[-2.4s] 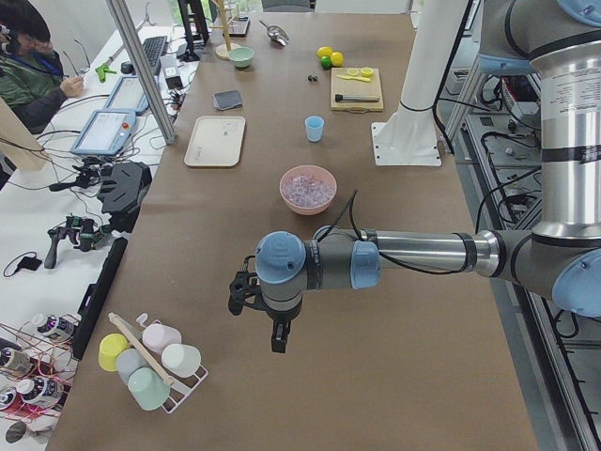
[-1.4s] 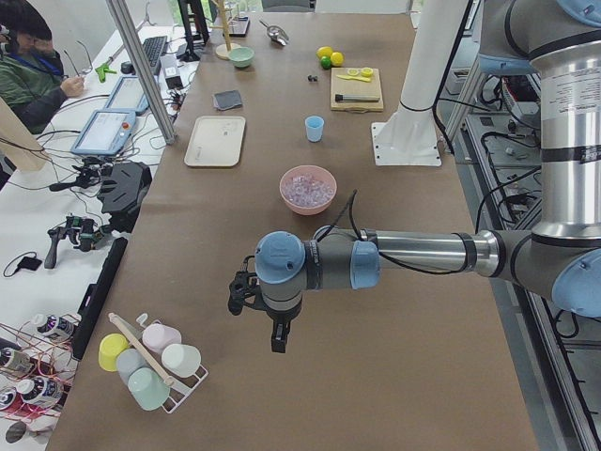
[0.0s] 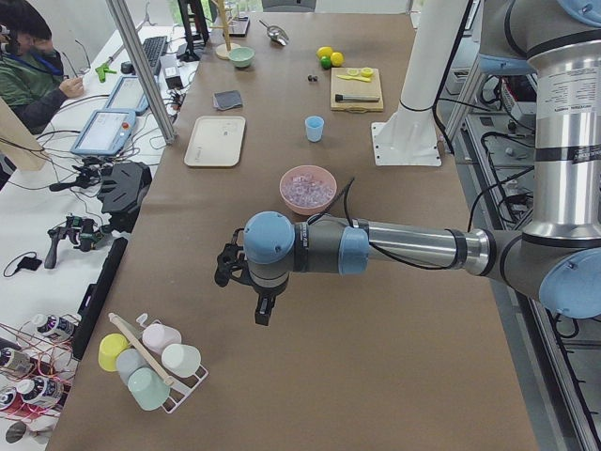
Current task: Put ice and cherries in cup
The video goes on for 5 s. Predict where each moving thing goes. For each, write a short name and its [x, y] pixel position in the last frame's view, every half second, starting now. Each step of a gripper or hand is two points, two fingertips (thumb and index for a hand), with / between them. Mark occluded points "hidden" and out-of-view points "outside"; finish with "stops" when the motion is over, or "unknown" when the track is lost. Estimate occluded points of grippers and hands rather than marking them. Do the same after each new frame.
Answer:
human hand on the left: [79, 81]/[84, 84] [78, 81]/[83, 84] [78, 81]/[83, 84] [78, 81]/[83, 84] [78, 81]/[84, 85] [78, 81]/[84, 85] [78, 81]/[84, 85] [78, 80]/[83, 84] [72, 75]/[77, 79] [66, 70]/[72, 74] [56, 62]/[59, 64]
human hand on the right: [40, 45]/[43, 39] [41, 47]/[44, 42] [41, 47]/[44, 42] [40, 45]/[43, 40] [40, 43]/[42, 38] [41, 45]/[43, 40] [41, 47]/[44, 41] [40, 45]/[42, 41] [52, 48]/[55, 43] [64, 50]/[67, 46] [69, 48]/[73, 45]
robot's left gripper: [265, 316]/[275, 281] [246, 255]/[264, 227] [268, 234]/[286, 211] [284, 201]/[302, 184] [292, 189]/[309, 174] [304, 193]/[318, 181] [312, 200]/[324, 190] [315, 204]/[326, 194] [316, 206]/[327, 197] [318, 206]/[326, 199] [319, 205]/[324, 201]

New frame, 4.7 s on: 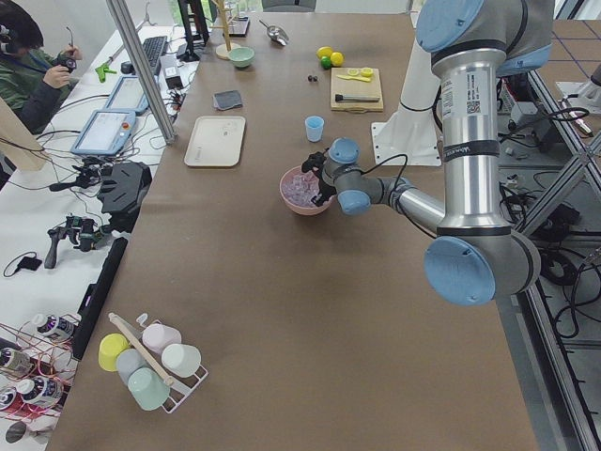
clear ice cube: [314, 201] [311, 194] [309, 187] [310, 172] [313, 149] [317, 127] [316, 118] hidden hidden hidden hidden
human hand on the left: [64, 68]/[69, 71] [51, 58]/[52, 59] [37, 49]/[35, 47] [30, 44]/[25, 41] [27, 44]/[23, 40] [25, 43]/[21, 40] [30, 44]/[26, 40] [30, 46]/[26, 43] [26, 49]/[22, 46] stops
human hand on the right: [69, 51]/[72, 47] [69, 46]/[73, 43] [69, 42]/[74, 39] [69, 39]/[74, 36] stops
robot's left gripper: [319, 205]/[325, 201] [318, 205]/[323, 200] [317, 195]/[322, 190] [307, 164]/[311, 158] [303, 136]/[305, 129] [315, 123]/[316, 116] [317, 116]/[317, 109] [309, 118]/[310, 111] [310, 122]/[310, 116] [310, 126]/[312, 110] [314, 127]/[317, 107]

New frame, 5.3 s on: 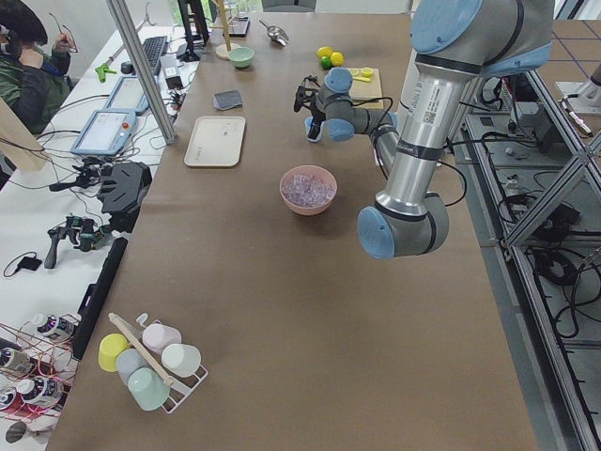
human hand on the left: [24, 51]/[20, 48] [28, 50]/[24, 46] [32, 49]/[28, 45] [35, 50]/[31, 45] [38, 51]/[35, 47] [41, 52]/[38, 49] [41, 55]/[40, 52] [40, 58]/[42, 56] [39, 61]/[44, 59] [34, 55]/[39, 53] [28, 49]/[33, 47]
human hand on the right: [65, 39]/[69, 36] [65, 39]/[69, 36] [65, 39]/[69, 36] [65, 39]/[70, 36] [65, 39]/[70, 36] [66, 39]/[70, 37] [59, 41]/[62, 38] [52, 43]/[54, 39] [45, 45]/[45, 39] stops
robot's left gripper: [310, 137]/[315, 116] [302, 177]/[314, 159] [304, 194]/[317, 177] [305, 198]/[317, 182] [305, 201]/[318, 185] [305, 205]/[318, 189] [307, 206]/[319, 191] [308, 203]/[317, 192] [308, 201]/[317, 191] stops

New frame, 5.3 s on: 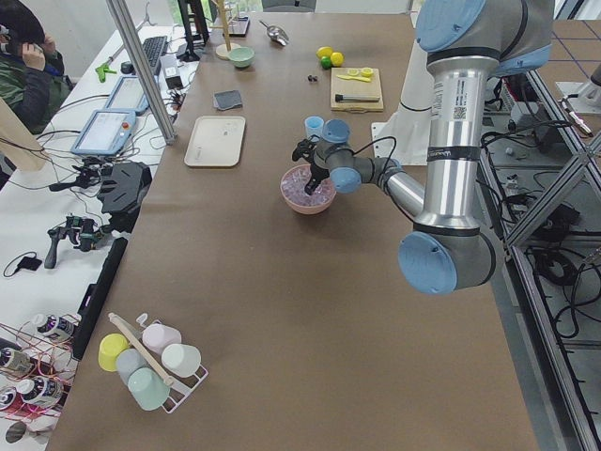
clear ice cube: [307, 194] [307, 177] [306, 160] [307, 144] [311, 131] [316, 124] hidden hidden hidden hidden hidden
human hand on the left: [25, 46]/[30, 43] [25, 31]/[23, 27] [24, 16]/[16, 11] [16, 9]/[8, 4] [8, 9]/[2, 5] outside outside outside outside outside outside
human hand on the right: [43, 42]/[43, 37] [46, 40]/[46, 34] [49, 38]/[48, 32] [47, 32]/[45, 27] [38, 25]/[33, 18] [28, 21]/[20, 10] [25, 19]/[17, 8] [25, 19]/[16, 9] [23, 20]/[14, 11] [17, 22]/[9, 14] [12, 23]/[4, 16]
robot's left gripper: [310, 194]/[316, 185] [311, 188]/[317, 179] [308, 164]/[312, 153] [305, 138]/[308, 127] [310, 129]/[312, 118] [317, 123]/[319, 112] [313, 119]/[315, 108] [311, 121]/[313, 110] [312, 126]/[313, 114] [312, 130]/[316, 111] [314, 130]/[317, 110]

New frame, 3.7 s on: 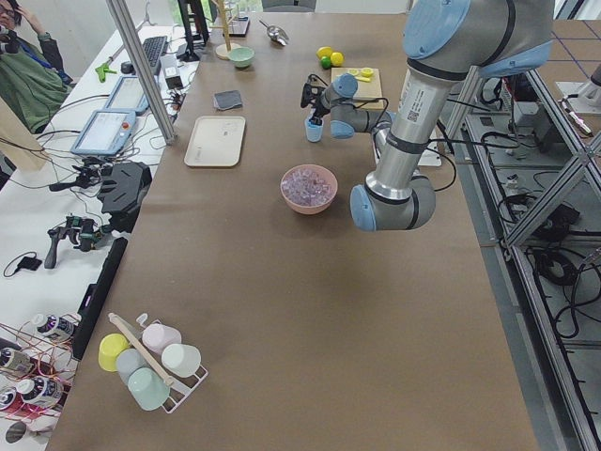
human hand on the right: [25, 19]/[16, 9] [20, 21]/[11, 12] [15, 23]/[7, 15] [10, 24]/[2, 18] [9, 25]/[2, 18] [8, 26]/[2, 18] [8, 27]/[3, 19] [8, 29]/[2, 21] [6, 31]/[1, 24] stops
robot's left gripper: [311, 122]/[313, 111] [312, 129]/[315, 113] [313, 128]/[316, 108] [313, 134]/[316, 114] [300, 165]/[308, 149] [281, 235]/[297, 214] [283, 319]/[304, 290] [298, 329]/[314, 295] stops
robot's right gripper: [295, 6]/outside [295, 6]/outside [295, 6]/outside [295, 6]/outside [293, 9]/[291, 3] [286, 27]/[286, 20] [291, 46]/[292, 38] [304, 65]/[303, 56] [310, 75]/[309, 66] [313, 80]/[313, 73] [313, 78]/[313, 77]

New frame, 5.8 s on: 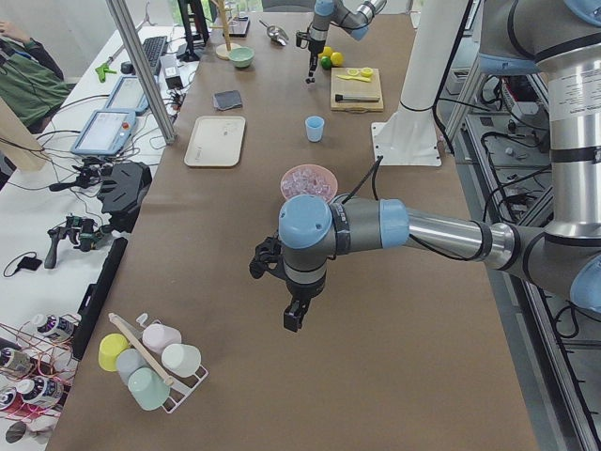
dark red cherries: [310, 81] [312, 91] [315, 102] [317, 112] hidden hidden hidden hidden hidden hidden hidden
human hand on the right: [6, 30]/[0, 23] [14, 37]/[9, 33] [22, 44]/[18, 42] [31, 51]/[27, 51] [44, 73]/[44, 78] [54, 88]/[56, 98] outside outside outside outside outside
robot's left gripper: [297, 325]/[314, 291] [297, 325]/[314, 292] [297, 325]/[314, 292] [297, 325]/[314, 292] [298, 325]/[314, 292] [300, 330]/[316, 296] [305, 335]/[311, 298] [300, 344]/[305, 308] [296, 343]/[301, 308] [295, 336]/[300, 302] [295, 335]/[300, 301]
robot's right gripper: [310, 77]/[310, 76] [302, 88]/[302, 87] [311, 99]/[311, 99] [319, 107]/[319, 107] [322, 109]/[319, 105] [323, 105]/[318, 100] [314, 92]/[311, 87] [304, 79]/[300, 73] [295, 56]/[290, 50] [290, 17]/[284, 8] [309, 9]/[305, 0]

